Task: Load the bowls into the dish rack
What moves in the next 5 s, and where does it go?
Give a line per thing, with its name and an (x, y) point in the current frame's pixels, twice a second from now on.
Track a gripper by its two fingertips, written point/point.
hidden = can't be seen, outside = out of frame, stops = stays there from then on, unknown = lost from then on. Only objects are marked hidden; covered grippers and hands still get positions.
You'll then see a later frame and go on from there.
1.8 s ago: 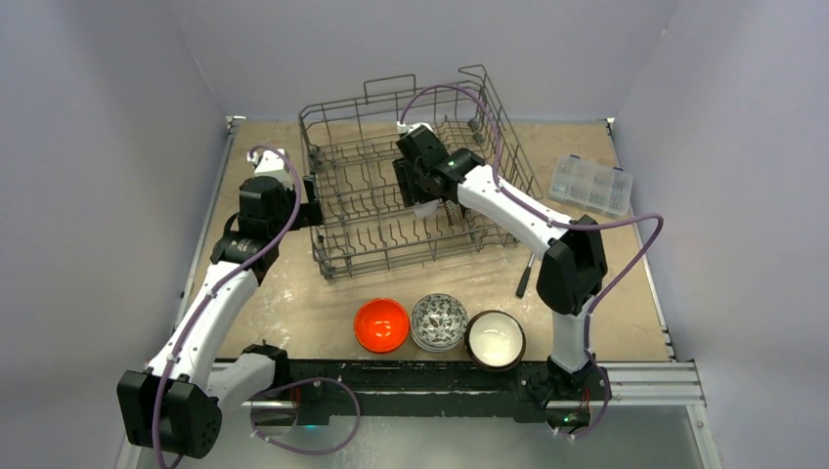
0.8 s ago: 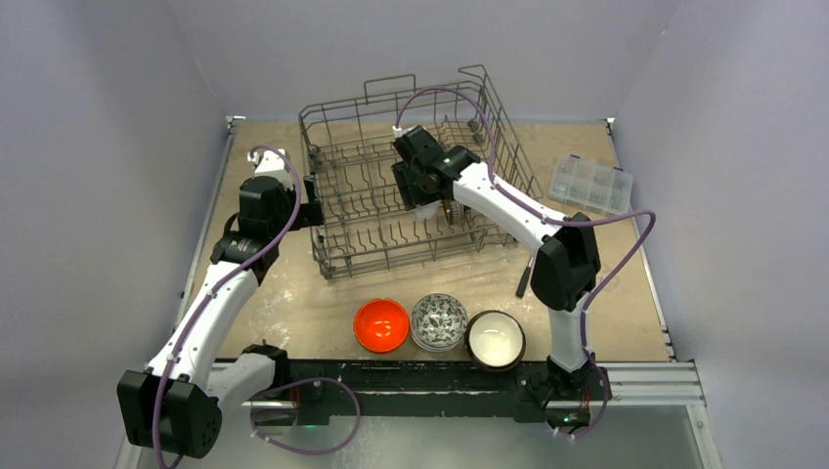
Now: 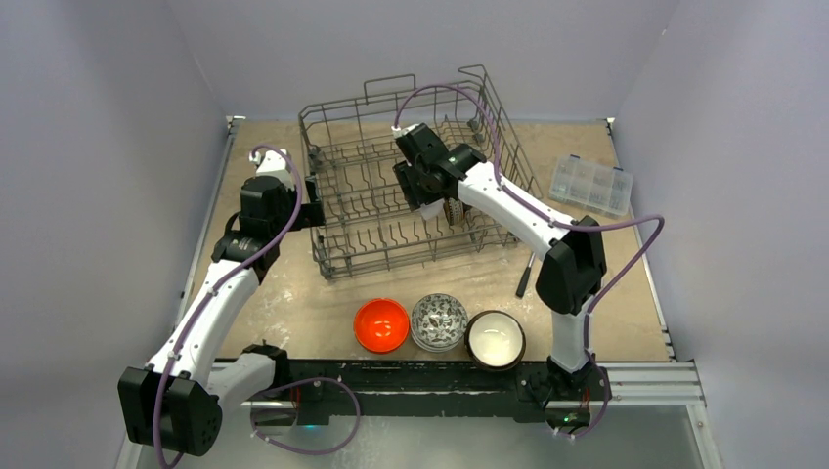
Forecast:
robot's left gripper: (280, 208)/(321, 204) (280, 208)/(321, 204) (280, 208)/(321, 204) (280, 208)/(321, 205) (280, 208)/(321, 205) (281, 208)/(321, 205) (281, 208)/(322, 205) (282, 208)/(322, 205) (281, 208)/(322, 205) (289, 203)/(329, 202) (390, 224)/(419, 238)
robot's right gripper: (415, 202)/(437, 192) (415, 204)/(437, 194) (411, 207)/(442, 193) (408, 190)/(441, 176) (405, 201)/(434, 186) (415, 201)/(435, 191) (419, 203)/(438, 196) (422, 211)/(446, 202) (409, 201)/(443, 190) (415, 181)/(448, 173) (435, 188)/(461, 185)

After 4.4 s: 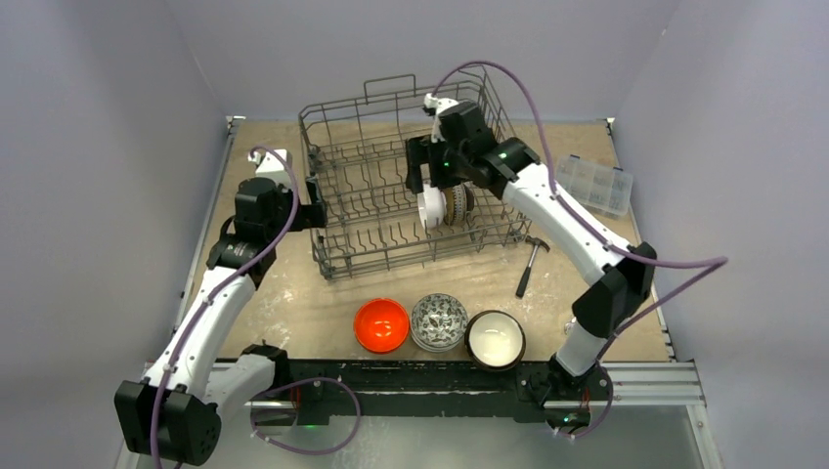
pink bowl with patterned interior: (438, 321) (438, 321) (438, 321) (438, 321) (438, 321) (439, 322) (453, 303) (438, 207) (415, 174) (394, 170) (389, 172)
robot's left gripper: (287, 206)/(326, 204) (378, 214)/(409, 227) (435, 310)/(460, 335) (442, 332)/(458, 351) (452, 338)/(459, 345) (459, 340)/(461, 342) (473, 326)/(474, 328) (460, 213)/(461, 213) (400, 159)/(402, 160) (400, 190)/(401, 191) (406, 195)/(407, 196)
robot's right gripper: (409, 183)/(443, 174) (432, 187)/(459, 184) (450, 193)/(476, 191) (453, 197)/(479, 195) (453, 196)/(479, 195) (455, 196)/(480, 195) (461, 183)/(489, 182) (473, 159)/(504, 156) (437, 167)/(463, 167) (401, 178)/(423, 182) (384, 182)/(404, 187)

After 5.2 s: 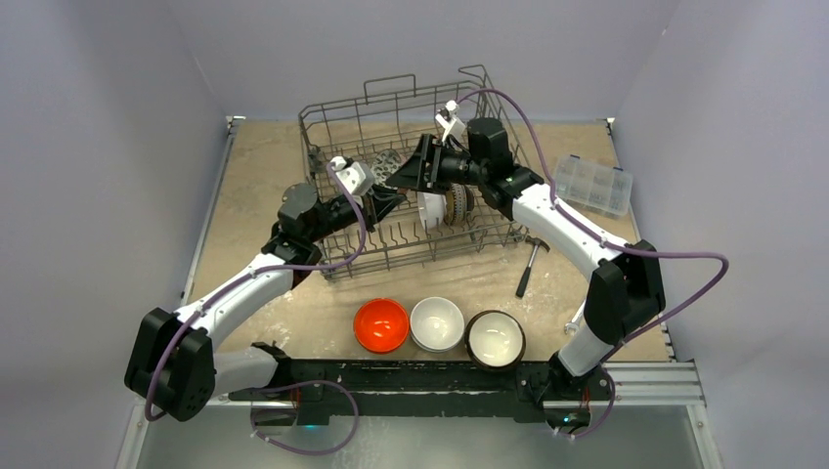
pink bowl with patterned interior: (390, 174) (390, 175) (414, 169) (407, 168) (400, 185) (402, 191) (402, 202) (402, 204) (403, 206) (404, 207) (411, 213)
robot's left gripper: (405, 194)/(406, 196) (402, 190)/(408, 199) (374, 165)/(404, 191) (317, 151)/(357, 156) (287, 156)/(327, 153) (291, 157)/(330, 155) (296, 156)/(335, 155) stops
robot's right gripper: (387, 182)/(402, 186) (388, 181)/(404, 185) (411, 174)/(429, 178) (398, 175)/(422, 172) (388, 191)/(416, 183) (391, 197)/(418, 188) (389, 207)/(414, 197) (389, 214)/(414, 203) (389, 214)/(414, 203) (382, 210)/(417, 196) (379, 193)/(415, 179)

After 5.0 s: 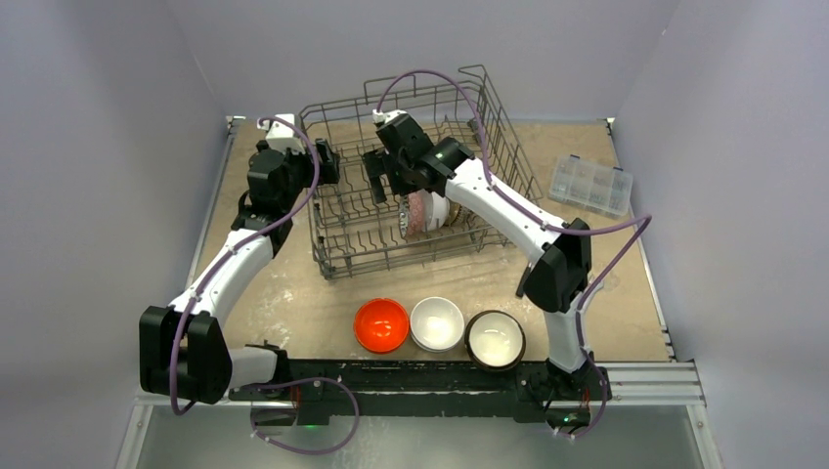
robot's left gripper: (299, 155)/(338, 155) (306, 155)/(344, 156) (369, 165)/(402, 174) (400, 223)/(426, 236) (388, 282)/(412, 294) (419, 286)/(438, 307) (457, 320)/(460, 354) (438, 324)/(438, 350) (429, 336)/(426, 354) (430, 343)/(429, 347) (436, 342)/(434, 354)
robot's right gripper: (380, 193)/(415, 180) (384, 209)/(418, 196) (439, 176)/(470, 174) (459, 189)/(483, 189) (457, 191)/(479, 190) (462, 182)/(484, 177) (476, 168)/(501, 159) (476, 173)/(503, 165) (475, 178)/(501, 172) stops

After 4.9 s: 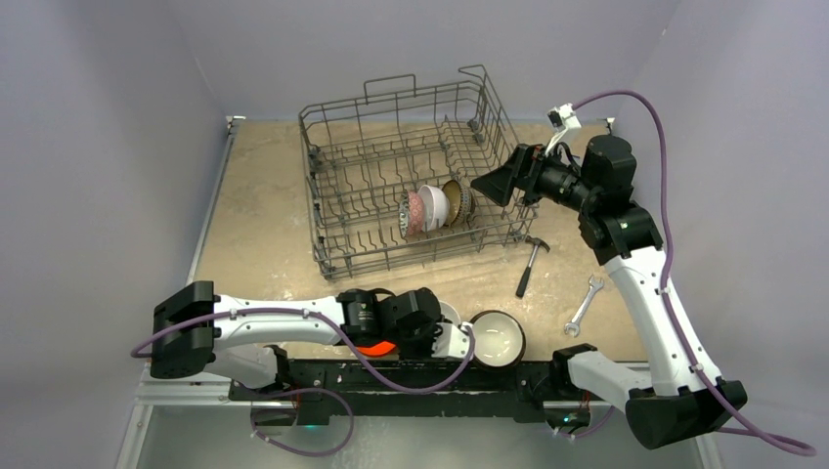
beige floral bowl with white interior: (434, 325) (435, 326) (436, 326) (439, 325) (440, 327) (440, 331) (438, 331) (438, 329) (442, 317) (436, 259) (401, 162)
robot's left gripper: (435, 343)/(433, 354) (439, 344)/(437, 357) (438, 353)/(438, 356) (441, 349)/(441, 351) (454, 343)/(454, 345) (457, 337)/(458, 339) (454, 336)/(461, 344) (454, 344)/(457, 350) (456, 340)/(457, 342) (462, 271)/(463, 273) (410, 161)/(411, 162)
robot's right gripper: (474, 180)/(499, 174) (474, 181)/(499, 175) (474, 181)/(499, 175) (474, 181)/(499, 175) (473, 184)/(498, 177) (472, 185)/(497, 179) (472, 187)/(497, 181) (472, 187)/(497, 180) (472, 185)/(497, 179) (474, 172)/(499, 165) (475, 161)/(499, 156)

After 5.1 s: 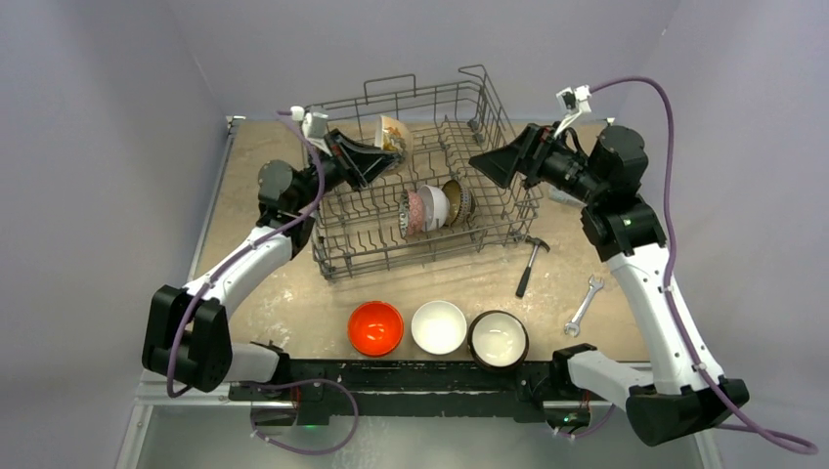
beige floral bowl with white interior: (394, 143) (378, 157) (381, 174) (378, 174) (377, 176) (382, 182) (387, 183) (390, 171) (394, 177) (390, 180) (386, 197)
robot's left gripper: (399, 152)/(400, 154) (382, 175)/(383, 177) (398, 204)/(399, 206) (396, 201)/(397, 203) (395, 199)/(396, 201) (391, 191)/(400, 207) (373, 174)/(400, 204) (350, 164)/(382, 188) (325, 149)/(363, 167) (287, 158)/(330, 159) (274, 160)/(317, 157)
robot's right gripper: (471, 158)/(494, 153) (415, 170)/(440, 166) (376, 191)/(403, 188) (376, 185)/(398, 183) (379, 184)/(395, 181) (385, 189)/(403, 188) (391, 187)/(412, 188) (390, 174)/(413, 174) (392, 180)/(417, 179) (379, 185)/(405, 179) (375, 204)/(401, 196)

